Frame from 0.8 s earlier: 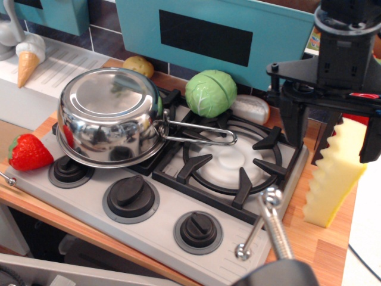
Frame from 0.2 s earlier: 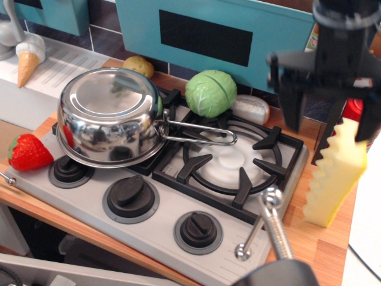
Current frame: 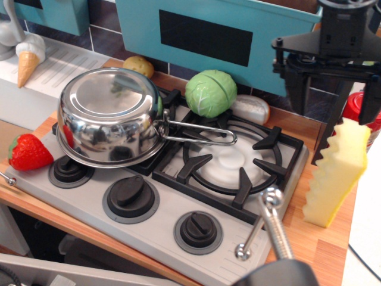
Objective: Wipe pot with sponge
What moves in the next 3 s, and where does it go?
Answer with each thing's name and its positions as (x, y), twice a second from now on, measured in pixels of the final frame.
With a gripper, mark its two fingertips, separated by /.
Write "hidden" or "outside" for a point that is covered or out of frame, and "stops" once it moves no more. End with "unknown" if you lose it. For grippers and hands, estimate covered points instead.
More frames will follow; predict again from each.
yellow sponge: (336, 172) (336, 172) (335, 173) (311, 142) (251, 90) (173, 74) (126, 64)
black robot gripper: (299, 115)/(365, 124) (310, 136)/(369, 149) (316, 162)/(369, 173) (298, 117)/(337, 124) (239, 54)/(269, 58) (157, 43)/(186, 47) (107, 37)/(136, 41)

